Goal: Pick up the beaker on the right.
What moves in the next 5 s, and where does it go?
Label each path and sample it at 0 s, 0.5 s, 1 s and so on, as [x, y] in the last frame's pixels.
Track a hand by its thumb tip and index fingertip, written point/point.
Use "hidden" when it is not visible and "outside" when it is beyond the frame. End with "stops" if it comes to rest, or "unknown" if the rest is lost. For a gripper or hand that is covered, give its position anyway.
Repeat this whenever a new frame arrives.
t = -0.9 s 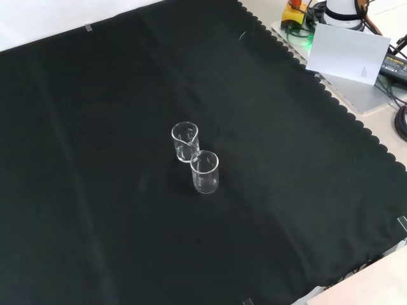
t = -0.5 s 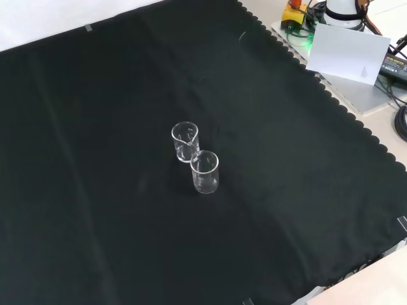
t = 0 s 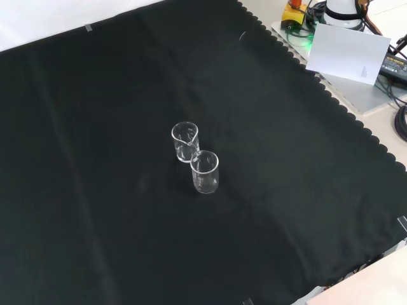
white robot hand: outside outside [202, 4]/[163, 0] [201, 21]/[160, 18] [198, 49]/[157, 47] [195, 78]/[153, 76] [198, 91]/[155, 92] [202, 101]/[160, 104] [205, 111]/[162, 115] [206, 119]/[164, 125] [207, 127]/[165, 133]

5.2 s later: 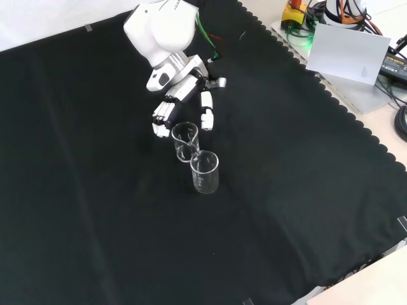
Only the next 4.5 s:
small glass beaker with spout: [186, 142] [186, 142] [186, 142] [186, 142] [186, 142] [187, 142] [188, 143] [188, 143] [190, 143] [189, 134]
white robot hand: [207, 128]/[165, 135] [207, 131]/[165, 140] [206, 133]/[163, 142] [206, 135]/[164, 143] [204, 138]/[164, 146] [204, 139]/[165, 148] [205, 141]/[166, 150] [205, 143]/[168, 151] [206, 143]/[175, 152] [206, 135]/[175, 143]

